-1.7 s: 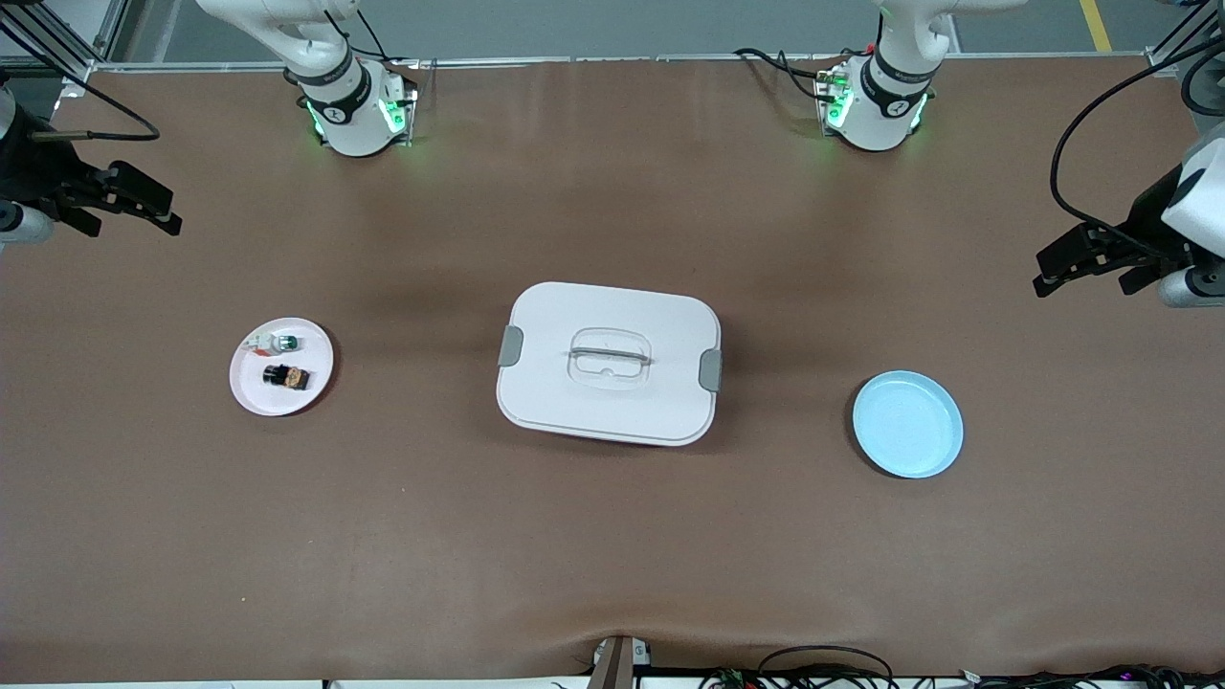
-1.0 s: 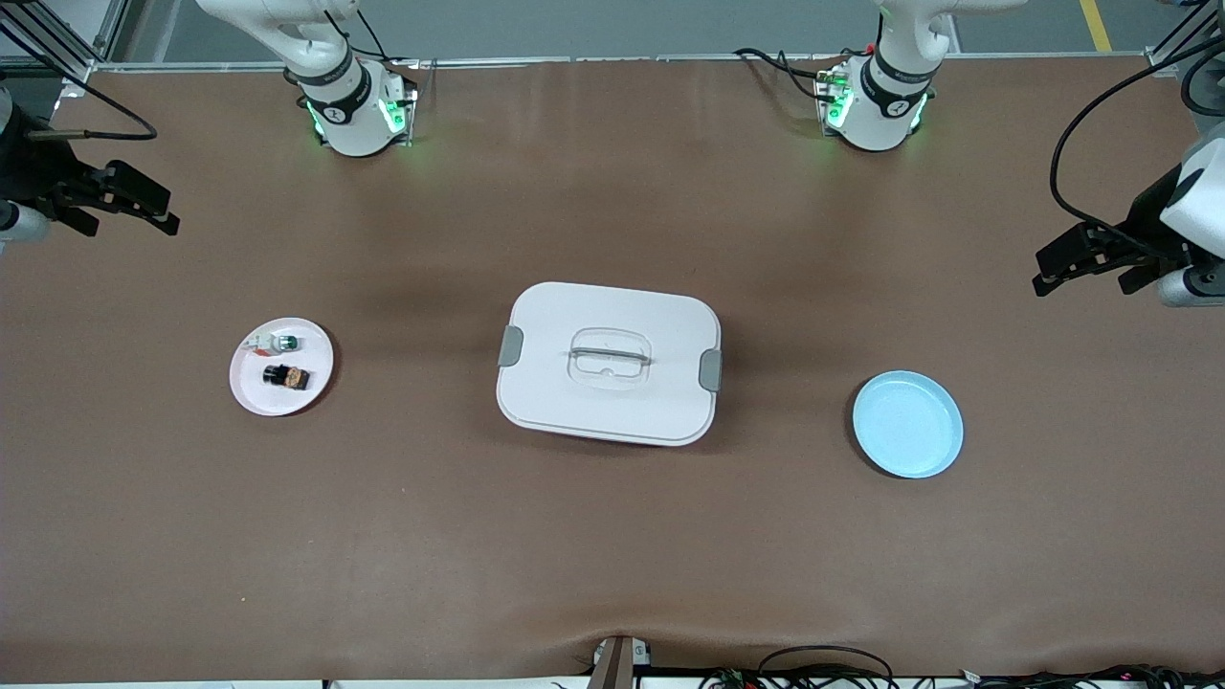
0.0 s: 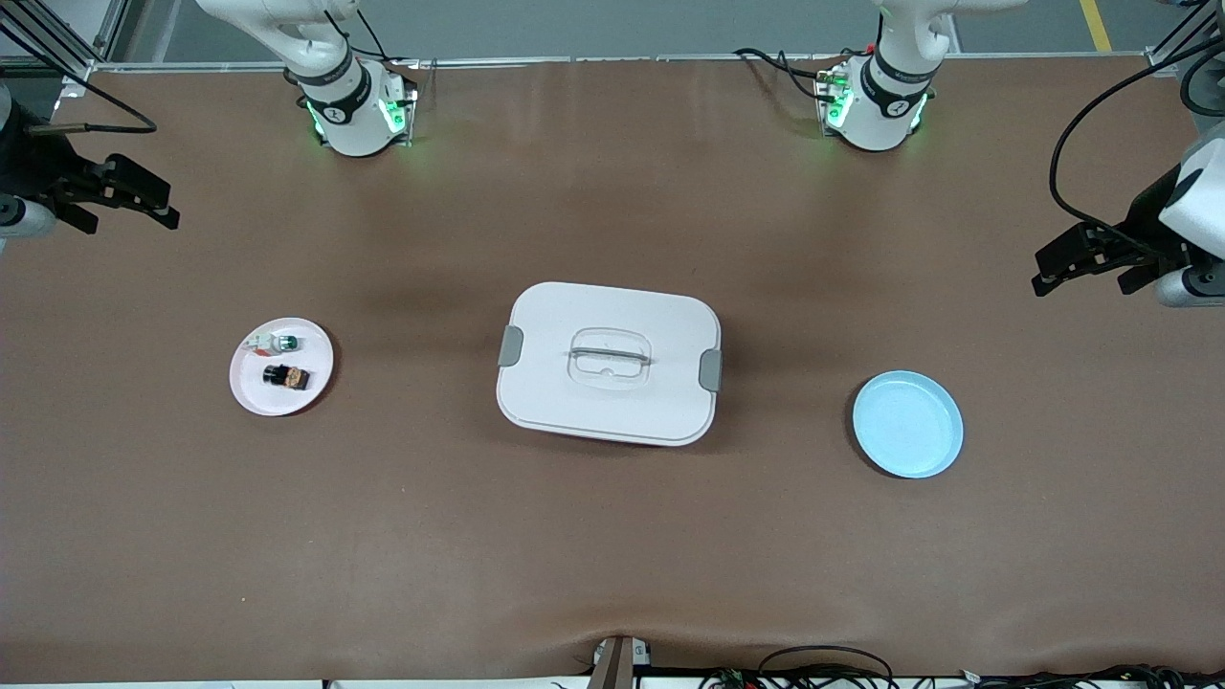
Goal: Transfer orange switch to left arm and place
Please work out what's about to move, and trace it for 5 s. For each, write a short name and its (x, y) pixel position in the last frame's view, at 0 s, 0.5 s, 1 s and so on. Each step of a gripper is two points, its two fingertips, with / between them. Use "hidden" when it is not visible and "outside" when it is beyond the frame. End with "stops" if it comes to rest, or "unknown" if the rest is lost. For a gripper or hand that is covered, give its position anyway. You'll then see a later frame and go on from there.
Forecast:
robot's right gripper: (99, 227)/(174, 223) (122, 249)/(193, 245) (145, 268)/(212, 264) (157, 295)/(215, 296) (152, 315)/(209, 317) (184, 354)/(237, 358) (211, 371)/(260, 379) (234, 378)/(281, 385) (250, 383)/(296, 390) (257, 377)/(303, 384) (262, 373)/(307, 380)

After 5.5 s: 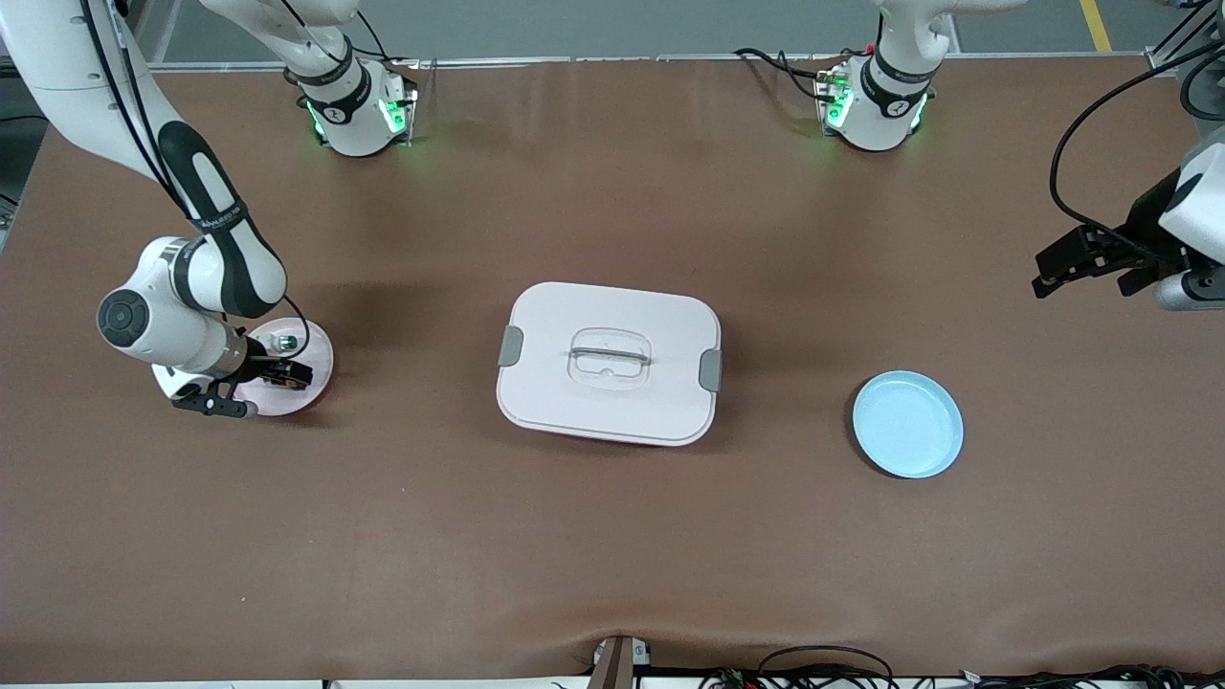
orange and black switch: (285, 377) (283, 372) (311, 366) (388, 362) (465, 359) (522, 357) (573, 354) (606, 348) (628, 342) (644, 340) (648, 339)
robot's left gripper: (1039, 292)/(1117, 290) (1039, 292)/(1117, 290) (1034, 289)/(1112, 288) (972, 253)/(1038, 263) (921, 235)/(974, 255) (834, 252)/(884, 277) (752, 304)/(801, 330) (703, 331)/(752, 357) (665, 337)/(715, 362) (644, 333)/(694, 357) (627, 338)/(677, 360)
robot's right gripper: (263, 372)/(306, 378) (269, 369)/(303, 374) (280, 349)/(312, 361) (389, 341)/(414, 366) (466, 338)/(485, 373) (531, 342)/(539, 384) (586, 328)/(590, 374) (613, 320)/(613, 368) (645, 311)/(644, 360) (658, 312)/(657, 362) (663, 310)/(661, 361)

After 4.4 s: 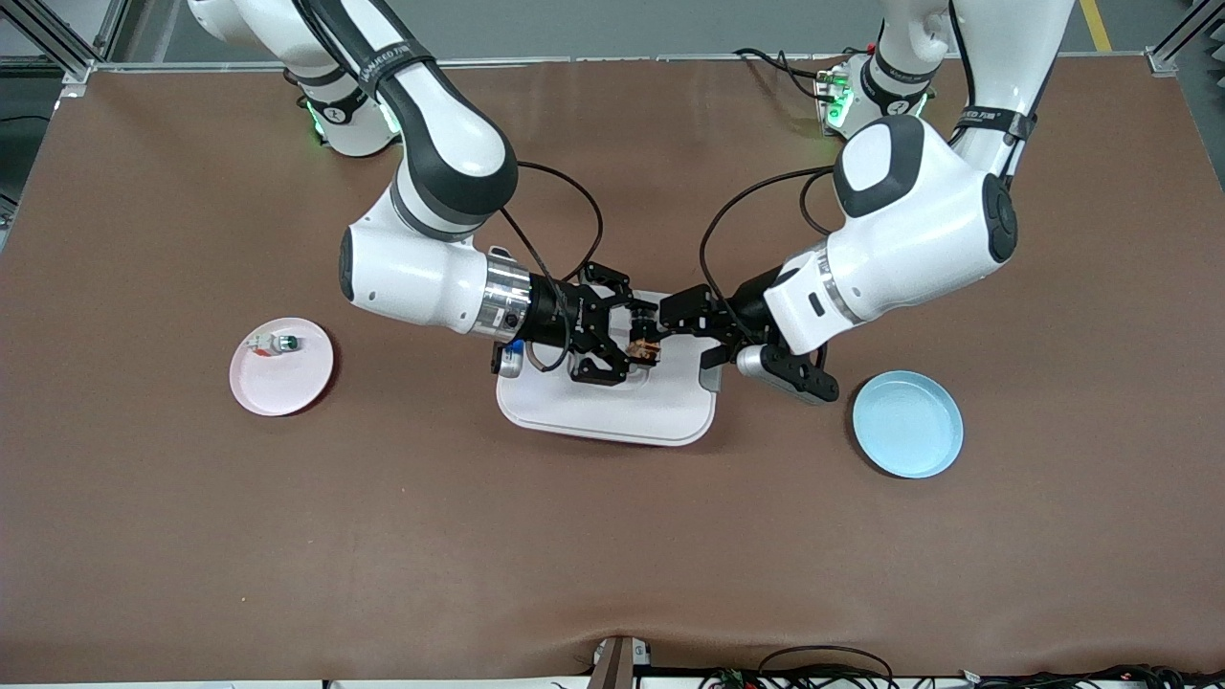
orange and black switch: (643, 341) (647, 340) (651, 339) (652, 339) (653, 339) (660, 343) (697, 346) (749, 335) (816, 321) (883, 309) (939, 298)
robot's left gripper: (649, 336)/(700, 360) (628, 337)/(678, 360) (624, 342)/(673, 363) (631, 352)/(650, 360) (632, 352)/(650, 360) (640, 360)/(658, 367) (678, 369)/(695, 376) (734, 353)/(750, 360) (791, 331)/(808, 340) (869, 322)/(890, 333) (925, 323)/(949, 332)
robot's right gripper: (656, 312)/(655, 362) (662, 310)/(661, 360) (663, 310)/(662, 361) (665, 310)/(664, 360) (664, 308)/(663, 361) (644, 313)/(644, 377) (585, 325)/(599, 383) (485, 329)/(518, 374) (369, 337)/(416, 363) (296, 321)/(351, 337) (242, 305)/(301, 311)

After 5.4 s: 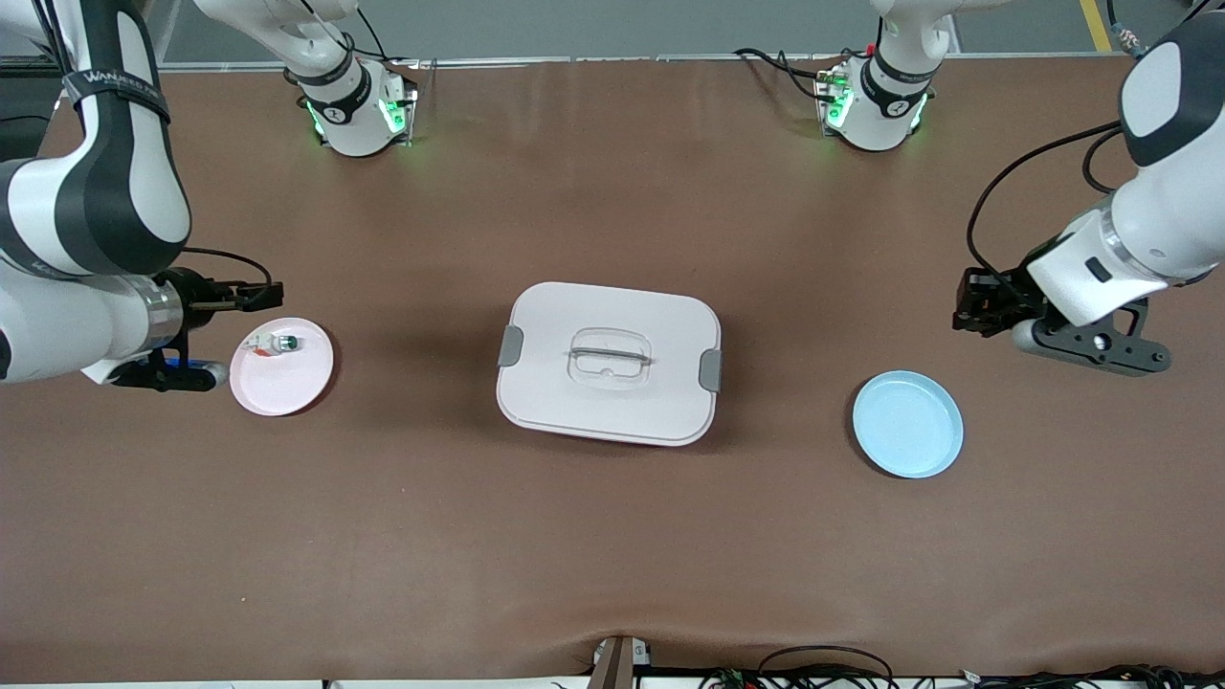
orange and black switch: (970, 300) (1008, 293) (1009, 295) (994, 303) (975, 325) (970, 347) (957, 368) (943, 393) (930, 407) (918, 415) (911, 415)
robot's left gripper: (957, 323)/(981, 329) (997, 316)/(1023, 316) (1006, 320)/(1027, 308) (1009, 327)/(1020, 307) (995, 354)/(998, 332) (993, 370)/(994, 348) (976, 386)/(976, 365) (961, 412)/(960, 392) (946, 425)/(945, 406) (931, 430)/(930, 412) (924, 430)/(924, 412)
robot's right gripper: (215, 284)/(278, 288) (204, 285)/(267, 288) (201, 288)/(264, 291) (161, 286)/(225, 292) (154, 274)/(219, 281) (174, 277)/(243, 279) (159, 275)/(227, 282) (158, 271)/(225, 281) (147, 252)/(216, 260) (158, 252)/(229, 257) (144, 249)/(215, 255)

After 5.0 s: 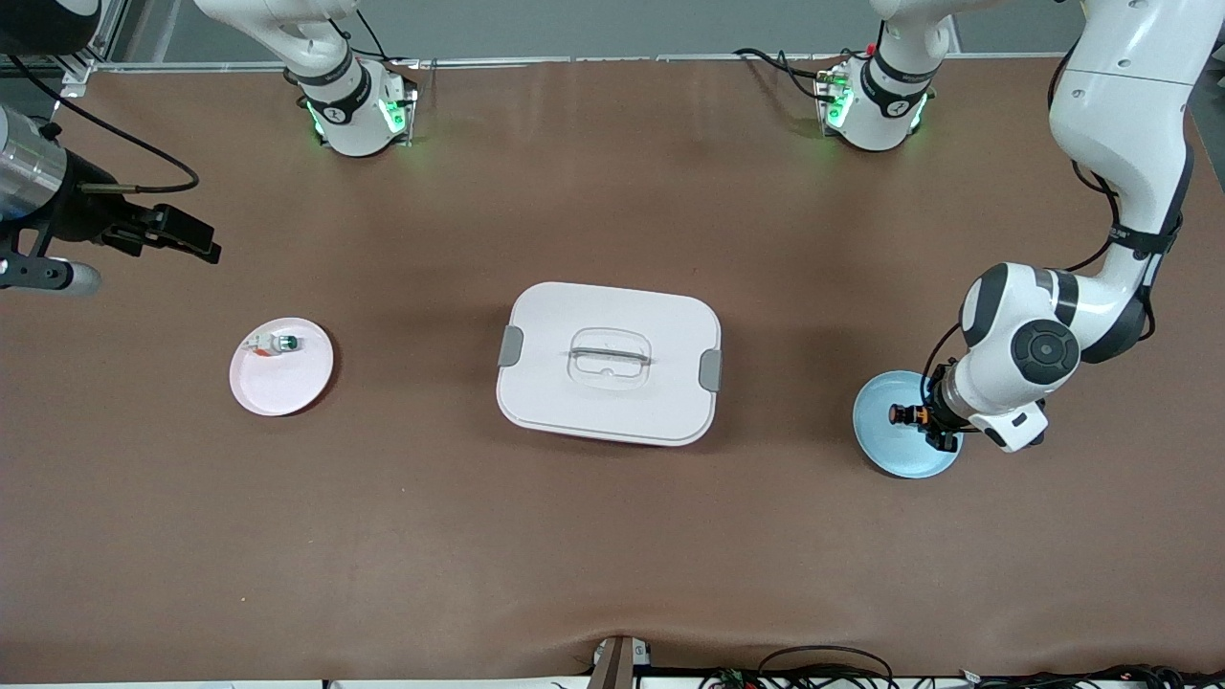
robot's left gripper: (924, 430)/(925, 412) (924, 428)/(925, 410) (920, 427)/(921, 410) (919, 427)/(920, 410) (917, 429)/(919, 411) (918, 432)/(920, 409) (922, 450)/(924, 401) (925, 453)/(927, 403) (927, 455)/(934, 405) (919, 443)/(945, 401) (907, 428)/(952, 406)
robot's right gripper: (144, 249)/(215, 255) (141, 240)/(211, 247) (140, 232)/(210, 240) (129, 224)/(199, 233) (132, 226)/(203, 229) (131, 226)/(203, 228) (130, 226)/(202, 228) (131, 227)/(203, 227) (122, 227)/(197, 227) stops

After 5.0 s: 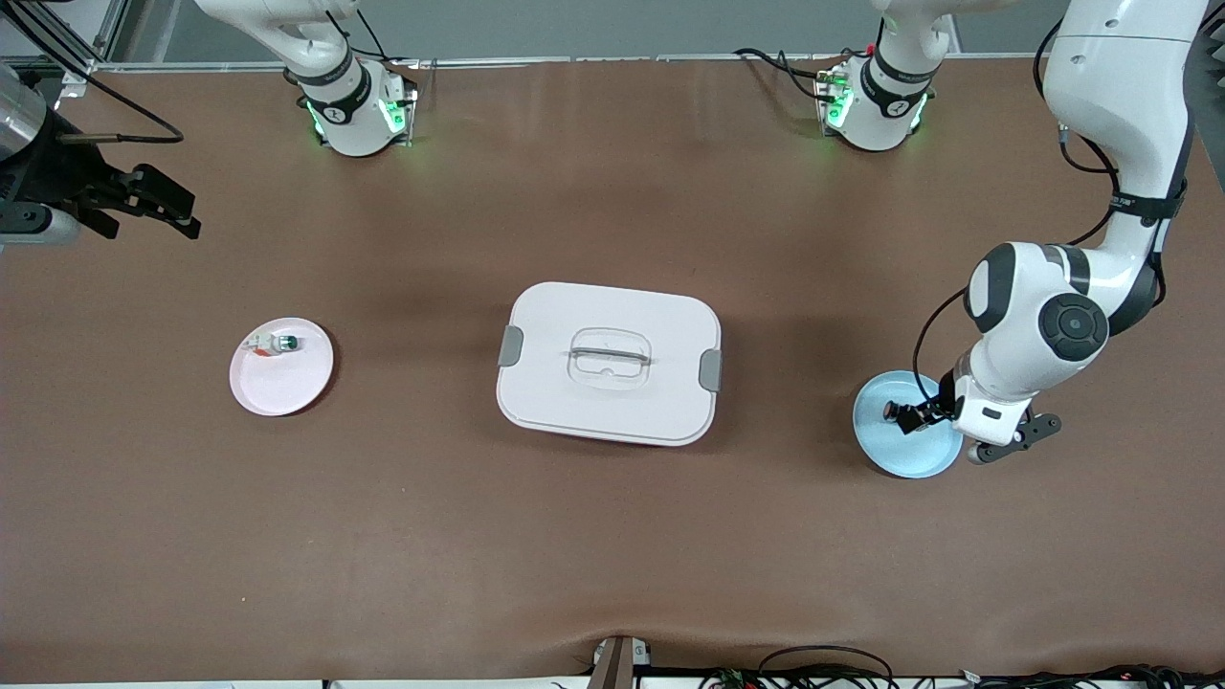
robot's left gripper: (906, 428)/(953, 407) (906, 426)/(958, 417) (930, 418)/(986, 408) (969, 390)/(1030, 382) (999, 355)/(1067, 348) (1014, 334)/(1085, 326) (1023, 318)/(1099, 311) (1031, 312)/(1108, 305) (1046, 305)/(1126, 298) (1060, 279)/(1142, 271) (1058, 278)/(1140, 270)

